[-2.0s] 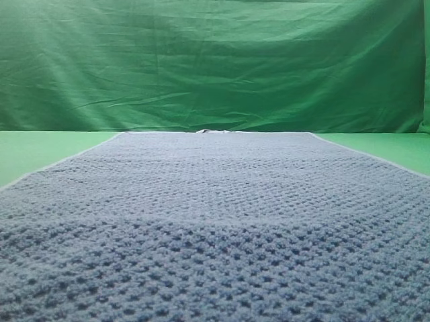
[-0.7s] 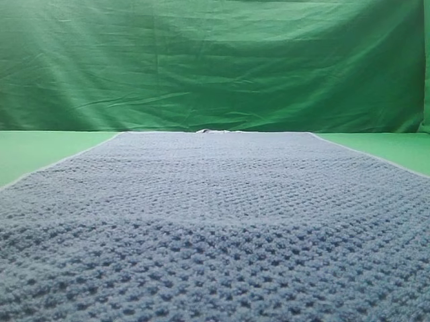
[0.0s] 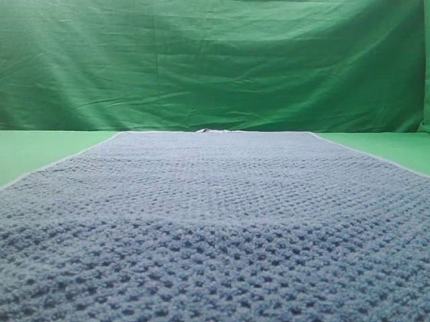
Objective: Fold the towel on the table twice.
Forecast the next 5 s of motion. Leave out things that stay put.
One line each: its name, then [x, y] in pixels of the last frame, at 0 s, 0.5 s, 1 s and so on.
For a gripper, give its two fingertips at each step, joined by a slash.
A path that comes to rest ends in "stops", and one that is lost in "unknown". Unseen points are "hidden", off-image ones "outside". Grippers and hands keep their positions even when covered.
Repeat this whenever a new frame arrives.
blue knitted towel: [215, 221] [215, 221] [215, 221] [215, 221] [215, 221] [215, 221] [215, 221] [215, 221] [215, 221] [215, 221] [218, 192]
left gripper: outside outside outside outside outside [0, 90]/[41, 84] [14, 123]/[75, 117] [35, 139]/[99, 133] [38, 154]/[100, 148] [50, 163]/[83, 160] outside
right gripper: outside outside outside outside outside [416, 54]/[429, 56] [366, 115]/[422, 116] [343, 146]/[407, 146] [345, 156]/[400, 156] [351, 161]/[378, 161] outside

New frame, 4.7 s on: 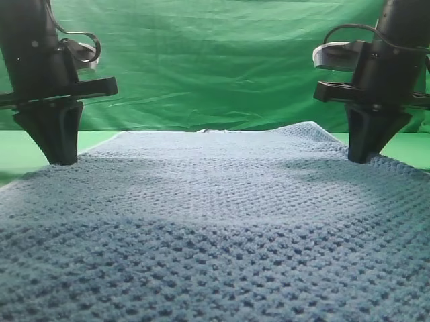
blue knitted towel: [215, 220] [219, 176] [224, 132] [224, 91] [214, 61] [221, 52] [215, 58] [209, 66] [215, 68] [218, 70] [216, 72]

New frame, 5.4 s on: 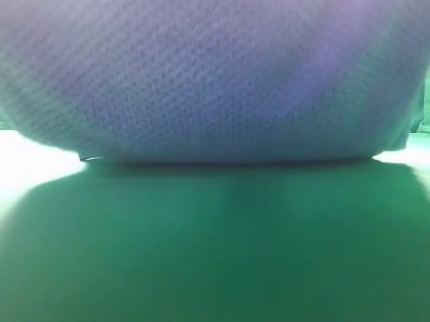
blue knitted towel: [215, 74] [215, 87] [215, 106] [220, 138] [220, 142] [218, 148] [218, 156] stops
left gripper: outside outside outside [10, 73]/[20, 68] [49, 83]/[58, 79] [75, 99]/[83, 96] [68, 120]/[97, 115] [52, 127]/[110, 119] outside outside outside
right gripper: outside outside outside [393, 50]/[403, 54] [373, 69]/[382, 72] [354, 95]/[361, 97] [334, 119]/[360, 119] [322, 122]/[373, 119] outside outside outside

